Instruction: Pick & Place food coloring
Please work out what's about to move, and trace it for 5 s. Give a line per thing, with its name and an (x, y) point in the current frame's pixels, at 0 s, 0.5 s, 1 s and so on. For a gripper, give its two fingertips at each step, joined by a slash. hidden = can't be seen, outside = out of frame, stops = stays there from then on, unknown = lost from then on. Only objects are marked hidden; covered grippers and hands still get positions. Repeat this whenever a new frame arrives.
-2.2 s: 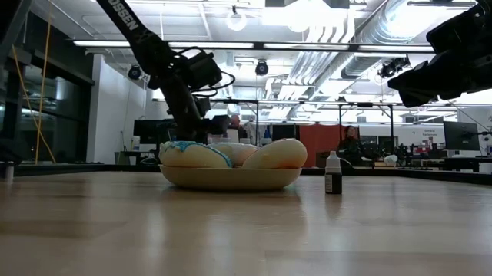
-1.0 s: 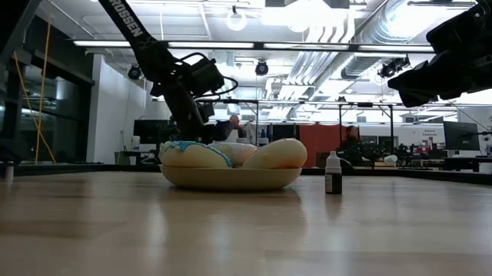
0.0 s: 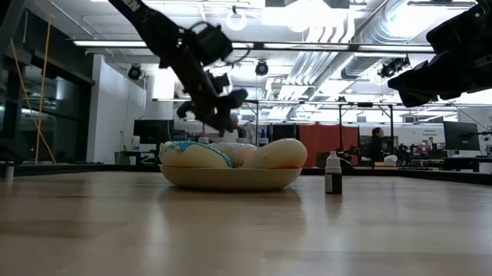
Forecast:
robot's left gripper: (224, 135)/(230, 135) (249, 94)/(253, 92) (274, 61)/(275, 58) (302, 62)/(299, 52) (325, 94)/(315, 88) (341, 127)/(329, 126) (339, 161)/(331, 164) (339, 174)/(335, 177) (338, 160)/(337, 161) (337, 161)/(336, 161) (339, 165)/(339, 165)

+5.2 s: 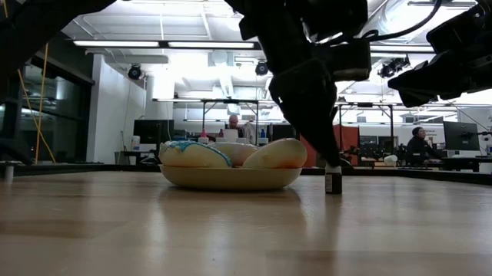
dark food coloring bottle with white cap: (333, 173) (333, 173) (333, 173) (333, 173) (331, 172) (328, 118) (298, 108) (271, 125) hidden hidden hidden
robot's left gripper: (337, 165)/(336, 166) (336, 166)/(335, 167) (339, 171)/(338, 173) (337, 172)/(336, 173) (335, 171)/(335, 172) (332, 113)/(332, 113) (298, 99)/(300, 98) (269, 121)/(271, 121) (258, 147)/(261, 147) (254, 158)/(257, 158) (255, 163)/(259, 163)

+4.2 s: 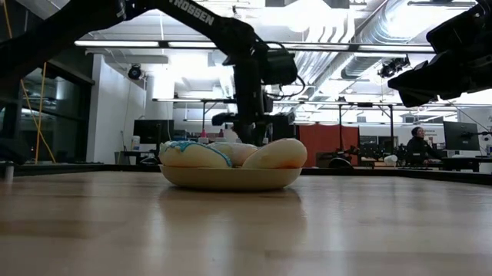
robot's left gripper: (255, 153)/(257, 153) (253, 162)/(256, 162) (255, 163)/(259, 163) (252, 163)/(262, 164) (252, 161)/(264, 161) (265, 127)/(276, 127) (286, 71)/(294, 68) (293, 7)/(293, 7) outside (147, 0)/(147, 0) (113, 20)/(113, 20)

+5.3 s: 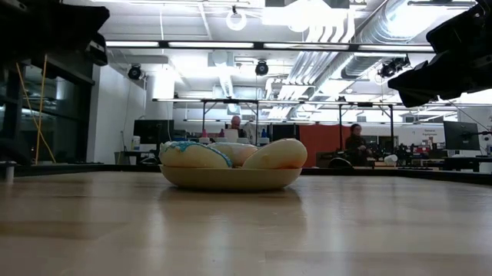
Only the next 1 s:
robot's left gripper: (109, 17)/(109, 17) (129, 55)/(129, 55) (127, 65)/(127, 64)

